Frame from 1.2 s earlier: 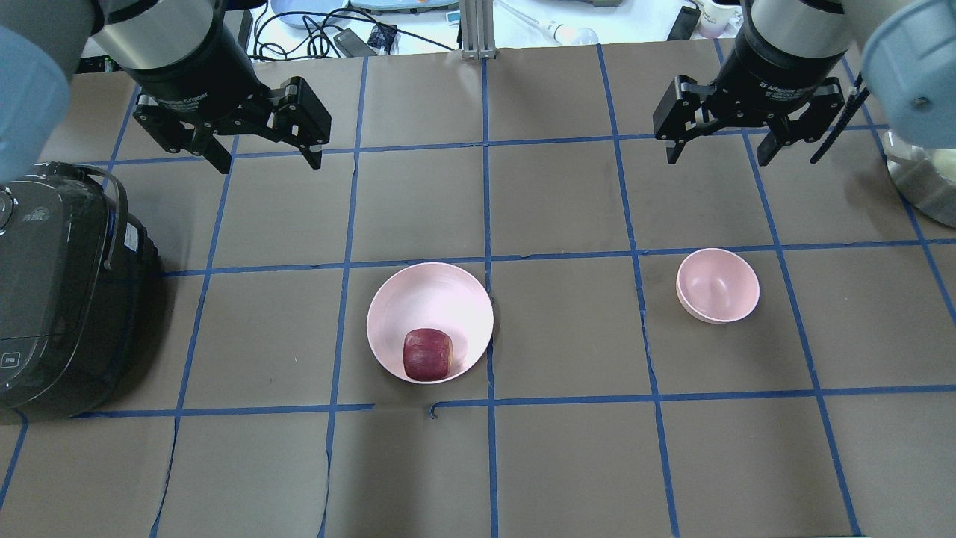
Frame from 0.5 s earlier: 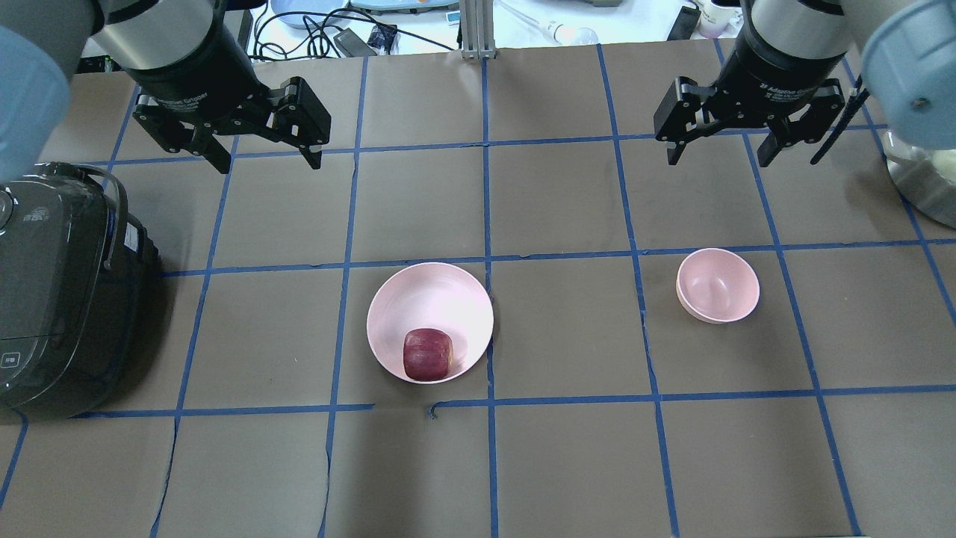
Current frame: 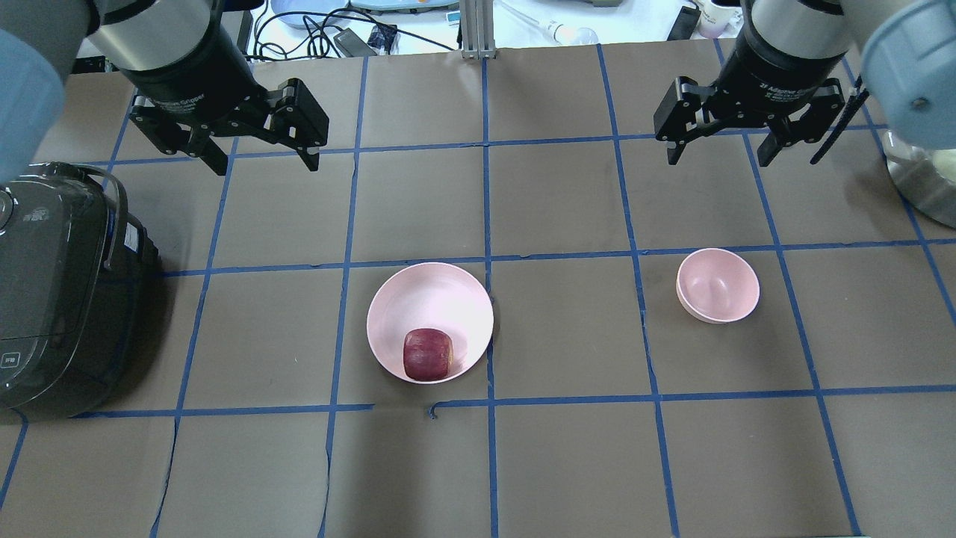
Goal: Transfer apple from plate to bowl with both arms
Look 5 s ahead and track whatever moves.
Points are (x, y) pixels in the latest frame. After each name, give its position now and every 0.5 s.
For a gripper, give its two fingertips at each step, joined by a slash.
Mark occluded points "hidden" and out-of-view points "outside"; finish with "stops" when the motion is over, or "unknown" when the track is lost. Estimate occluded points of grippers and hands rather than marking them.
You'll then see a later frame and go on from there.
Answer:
red apple: (427, 354) (427, 354) (427, 354) (427, 354) (427, 354) (426, 354) (430, 318) (436, 271) (433, 255) (429, 241) (436, 242)
small pink bowl: (717, 285) (717, 285) (717, 285) (717, 285) (717, 285) (717, 285) (717, 285) (714, 285) (669, 282) (621, 279) (590, 287)
robot's left gripper: (229, 168)/(313, 164) (244, 180)/(324, 174) (345, 258)/(413, 252) (392, 328)/(453, 323) (397, 348)/(455, 345) (404, 352)/(450, 349) (411, 323)/(455, 320) (413, 268)/(459, 264) (405, 237)/(452, 230) (404, 236)/(451, 227) (410, 243)/(456, 231)
robot's right gripper: (674, 158)/(756, 161) (682, 161)/(765, 161) (683, 161)/(766, 162) (706, 160)/(787, 163) (771, 193)/(844, 195) (752, 255)/(814, 260) (726, 286)/(782, 291) (722, 291)/(749, 295) (725, 289)/(727, 289) (657, 290)/(659, 291) (607, 308)/(609, 308)

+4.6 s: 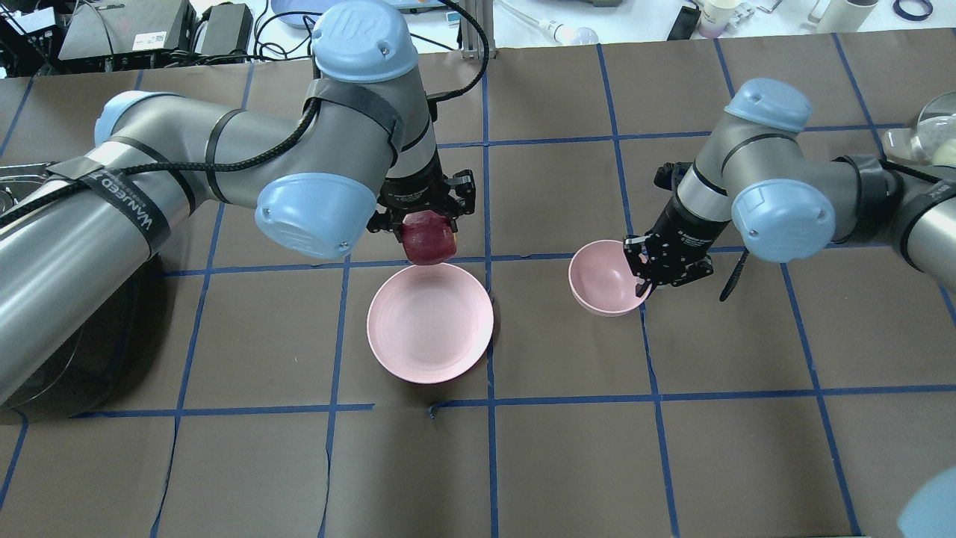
red apple: (429, 238) (438, 243) (447, 248) (452, 250) (477, 254) (527, 275) (561, 301) (558, 311) (556, 307) stops
small pink bowl: (609, 278) (584, 290) (561, 301) stops
robot's left gripper: (405, 237)/(452, 227) (412, 244)/(458, 232) (422, 249)/(467, 235) (424, 251)/(469, 236) (440, 255)/(484, 237) (511, 279)/(550, 254) (538, 305)/(575, 283) (535, 317)/(572, 296) (523, 305)/(575, 282) (475, 258)/(537, 242) (363, 208)/(439, 202)
robot's right gripper: (640, 292)/(642, 293) (602, 312)/(604, 313) (589, 315)/(591, 316) (581, 311)/(588, 313) (578, 270)/(626, 282) (634, 238)/(694, 244) (662, 215)/(729, 219) (667, 200)/(735, 203) (668, 195)/(737, 199) (673, 189)/(743, 193) (673, 176)/(747, 180)

